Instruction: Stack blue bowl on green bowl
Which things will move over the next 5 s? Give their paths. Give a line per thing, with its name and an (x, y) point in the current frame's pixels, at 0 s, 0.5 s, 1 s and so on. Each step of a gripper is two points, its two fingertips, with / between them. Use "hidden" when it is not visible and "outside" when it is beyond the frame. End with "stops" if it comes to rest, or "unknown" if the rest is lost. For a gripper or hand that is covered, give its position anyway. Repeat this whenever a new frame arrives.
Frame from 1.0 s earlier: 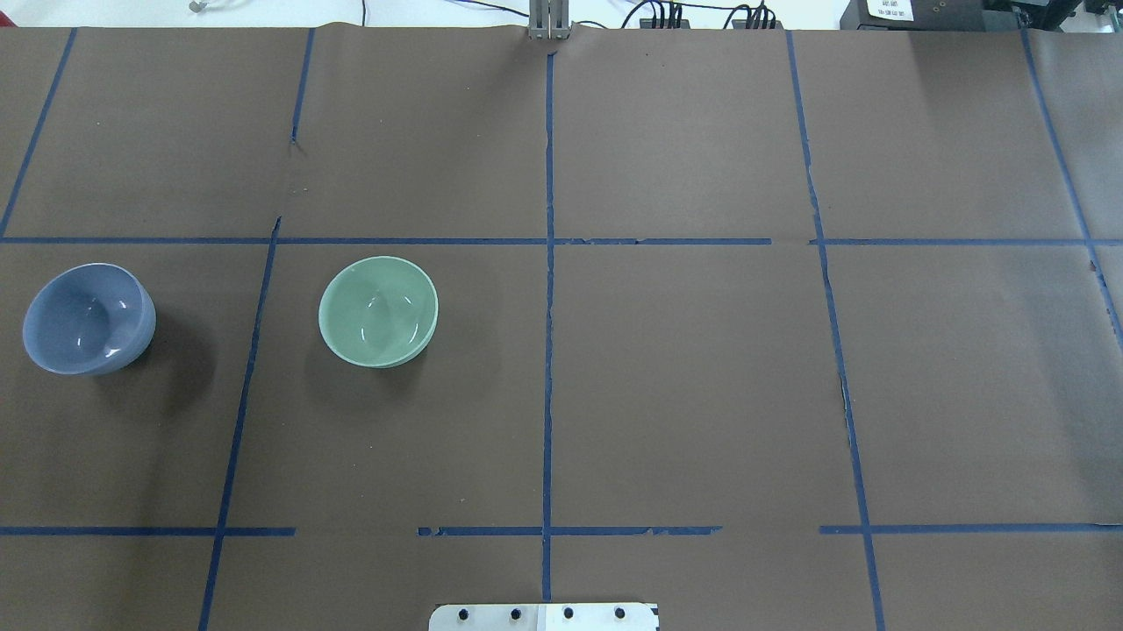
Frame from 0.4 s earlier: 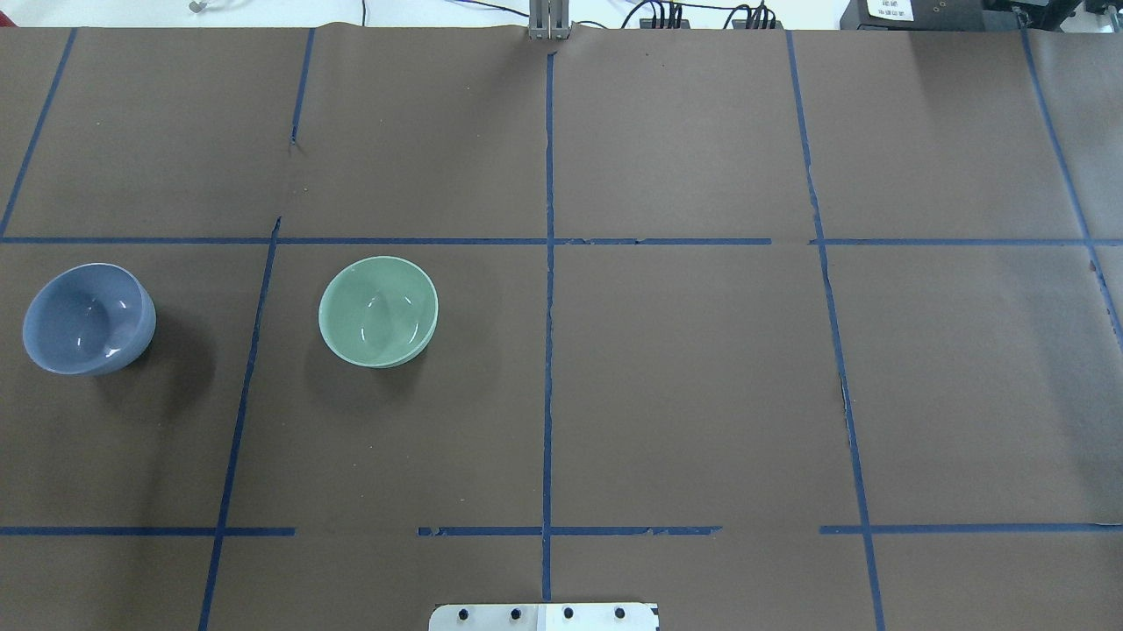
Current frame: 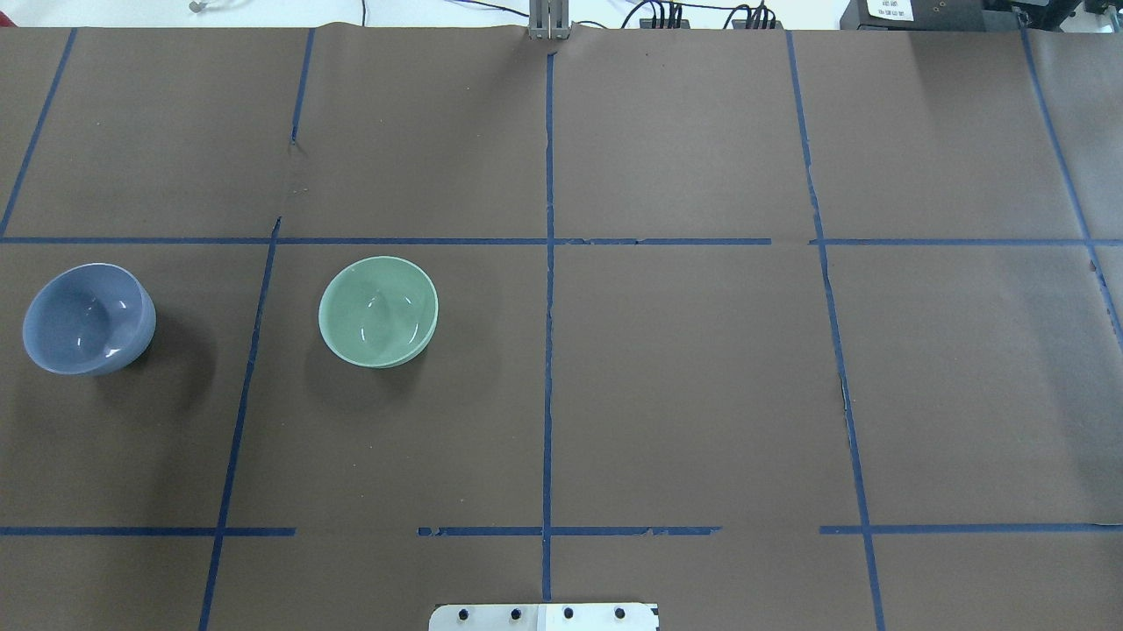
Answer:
blue bowl: (90, 319) (90, 319) (90, 319) (90, 319) (90, 319) (90, 321) (90, 333) (62, 308) (42, 237) (136, 222) (280, 252)
black gripper: outside outside outside outside (82, 321)/(12, 328) (79, 325)/(19, 331) (51, 330)/(39, 331) (16, 307)/(5, 310) outside (79, 230)/(74, 234) (231, 270)/(219, 271)

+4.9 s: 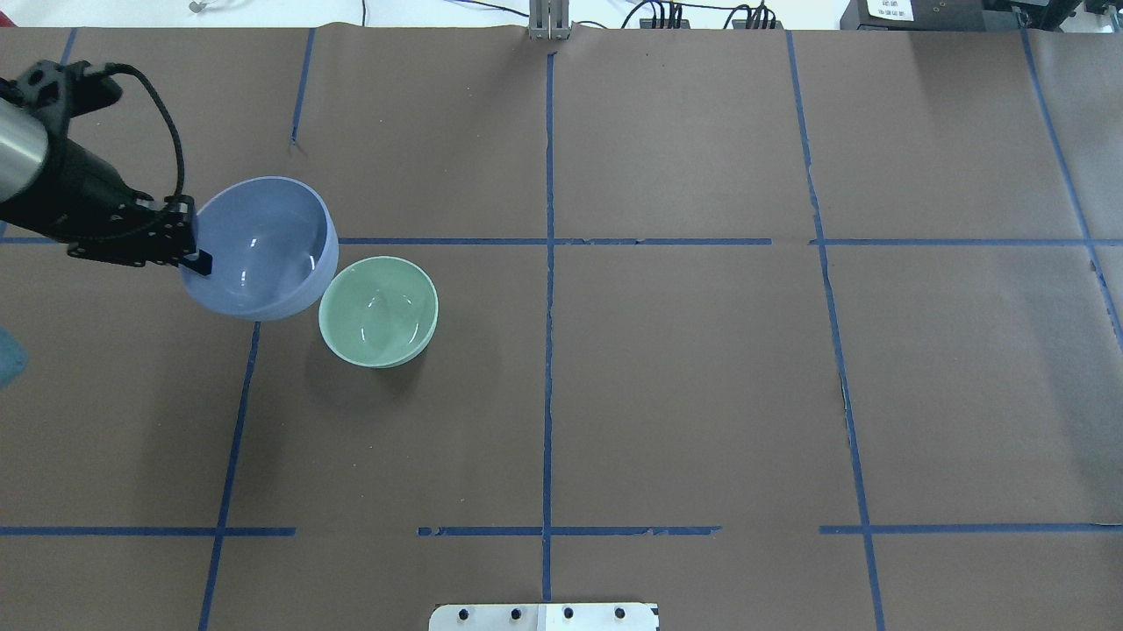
blue bowl: (260, 247) (331, 266) (361, 277) (362, 284) (368, 294) (373, 303) stops
black gripper: (209, 265)/(197, 266) (285, 282)/(274, 284) (317, 292)/(306, 294) (318, 292)/(299, 295) (324, 285)/(285, 292) (329, 278)/(271, 289) (226, 242)/(177, 255) (42, 185)/(22, 198) outside outside outside

